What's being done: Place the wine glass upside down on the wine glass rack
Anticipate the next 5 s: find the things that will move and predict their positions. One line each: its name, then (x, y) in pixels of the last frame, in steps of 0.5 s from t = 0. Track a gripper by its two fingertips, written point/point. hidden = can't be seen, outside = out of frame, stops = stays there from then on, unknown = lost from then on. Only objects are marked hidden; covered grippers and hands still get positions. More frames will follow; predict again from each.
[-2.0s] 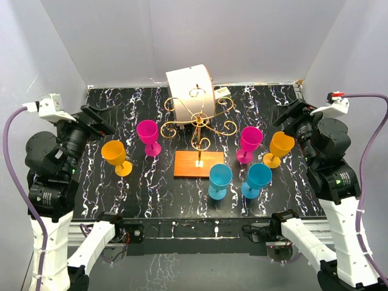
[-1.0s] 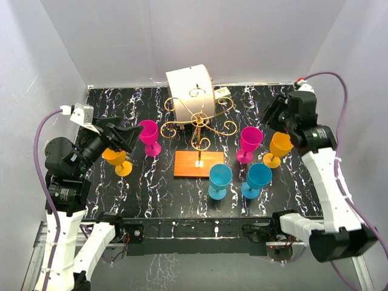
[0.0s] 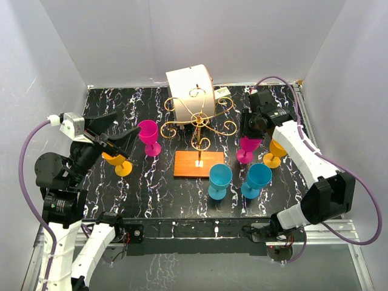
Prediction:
pink wine glass: (249, 144) (249, 144) (256, 123) (264, 99) (271, 80) (254, 81) (242, 79) (232, 77) (224, 81) (220, 80) (201, 76)
robot's left gripper: (117, 113)/(139, 125) (119, 114)/(140, 126) (125, 114)/(145, 127) (129, 103)/(144, 114) (145, 85)/(147, 86) (184, 89)/(185, 83) (211, 82)/(215, 74) (206, 68)/(207, 62) (208, 65)/(208, 62) (209, 55)/(210, 55) (199, 54)/(200, 54)
robot's right gripper: (239, 136)/(248, 137) (240, 136)/(242, 136) (244, 125)/(245, 125) (264, 100)/(266, 100) (276, 87)/(277, 87) (264, 89)/(264, 89) (256, 84)/(257, 84) (247, 89)/(247, 89) (235, 95)/(235, 94) (231, 100)/(233, 98) (226, 112)/(232, 109)

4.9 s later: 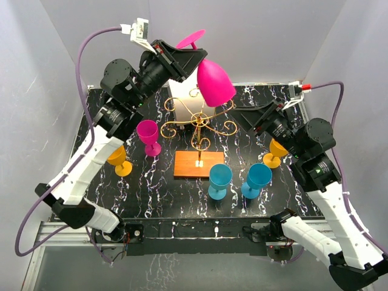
pink wine glass: (210, 75) (147, 85) (133, 113) (138, 127) (140, 130) (141, 121) (140, 107) (150, 98) (159, 100) (163, 114) (173, 119)
robot's left gripper: (203, 50)/(205, 50) (139, 59)/(142, 60) (134, 100)/(136, 100) (139, 114)/(141, 115) (143, 117)/(145, 118) (130, 122)/(145, 127) (124, 130)/(139, 129) (123, 139)/(139, 138) (120, 139)/(137, 138) (121, 138)/(139, 137) (122, 138)/(141, 137)
robot's right gripper: (229, 110)/(236, 108) (207, 107)/(212, 105) (172, 102)/(176, 104) (149, 105)/(155, 109) (146, 111)/(147, 112) (146, 107)/(146, 108) (142, 99)/(143, 99) (158, 80)/(159, 81) (161, 84)/(162, 86) (162, 99)/(162, 100) (174, 105)/(175, 106)

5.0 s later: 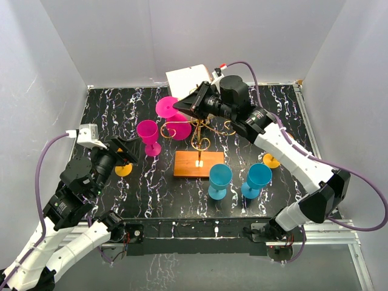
pink wine glass: (174, 119) (181, 111) (175, 110) (176, 111) (179, 111) (177, 118) (172, 121) stops
robot's left gripper: (122, 138)/(141, 137) (123, 139)/(141, 137) (124, 139)/(143, 137) (123, 139)/(142, 137) (124, 139)/(142, 137) (123, 139)/(142, 137) (122, 139)/(141, 137) (117, 140)/(140, 138) (117, 143)/(140, 145) (127, 134)/(149, 141) (129, 130)/(150, 136)
robot's right gripper: (175, 105)/(176, 106) (179, 98)/(180, 99) (174, 98)/(175, 98) (173, 100)/(174, 100) (174, 101)/(175, 101) (173, 105)/(176, 106) (174, 103)/(181, 105) (171, 100)/(184, 103) (215, 96)/(229, 100) (261, 119)/(279, 127) (271, 127)/(284, 133)

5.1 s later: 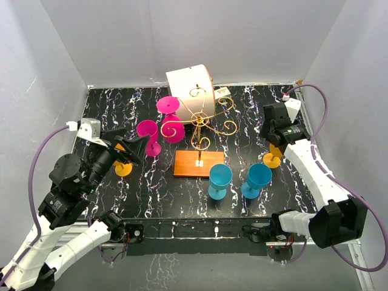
yellow wine glass: (279, 149) (276, 147) (283, 131) (290, 109) (289, 95) (284, 84) (285, 85) (276, 87) (273, 89) (268, 95) (261, 110)
robot's left gripper: (128, 128)/(150, 134) (133, 121)/(154, 130) (161, 117)/(178, 129) (187, 112)/(195, 118) (226, 91)/(232, 89) (251, 92)/(256, 86) (259, 73)/(262, 66) (261, 66)/(261, 64) (261, 66)/(261, 66) (266, 71)/(267, 72) (265, 101)/(266, 102)
robot's right gripper: (269, 133)/(281, 138) (271, 137)/(272, 137) (283, 119)/(285, 120) (299, 111)/(300, 112) (303, 98)/(303, 98) (297, 88)/(298, 88) (294, 96)/(295, 96) (283, 105)/(283, 105) (277, 110)/(284, 110) (288, 122)/(299, 124) (272, 105)/(273, 109)

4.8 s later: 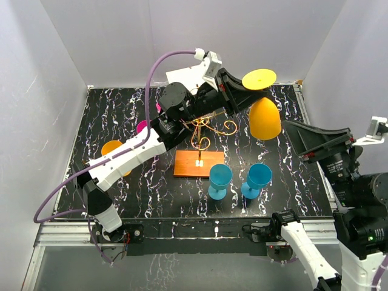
yellow wine glass: (263, 107) (258, 113) (259, 118) (259, 117) (263, 112) (266, 110) (261, 106) (249, 86) (229, 72) (204, 69) (203, 73)
robot's left gripper: (266, 90)/(266, 91) (264, 103)/(264, 104) (266, 110)/(266, 111) (266, 112)/(266, 113) (257, 107)/(262, 122) (244, 101)/(252, 100) (255, 103)/(257, 103) (253, 92)/(254, 92) (223, 58)/(223, 57) (203, 60)/(203, 59) (197, 58)/(197, 57)
robot's right gripper: (284, 119)/(291, 120) (267, 99)/(267, 104) (272, 99)/(271, 104) (271, 99)/(271, 100) (278, 96)/(278, 97) (280, 96)/(280, 97) (270, 98)/(271, 99) (271, 92)/(275, 101) (284, 107)/(292, 110) (275, 116)/(284, 120) (275, 119)/(283, 123)

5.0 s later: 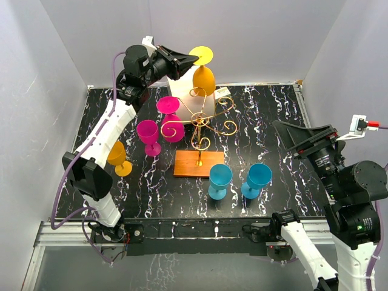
yellow wine glass: (203, 73) (198, 84) (193, 87) (191, 92) (189, 96) (189, 101) (191, 102) (196, 104) (199, 103) (200, 100) (200, 98)
robot's left gripper: (197, 58)/(197, 57) (192, 66)/(192, 65) (187, 71)/(187, 70) (185, 75)/(185, 74) (182, 80)/(182, 79) (185, 85)/(185, 84) (186, 89)/(186, 88) (190, 91)/(190, 90) (198, 90)/(198, 89) (201, 85)/(201, 84) (200, 83)/(200, 82)
robot's right gripper: (275, 120)/(283, 123) (276, 120)/(283, 125) (276, 121)/(284, 126) (277, 120)/(284, 125) (273, 121)/(280, 127) (269, 122)/(275, 129) (270, 122)/(275, 129) (270, 122)/(276, 129) (271, 121)/(276, 128) (274, 120)/(279, 128) (274, 121)/(280, 130)

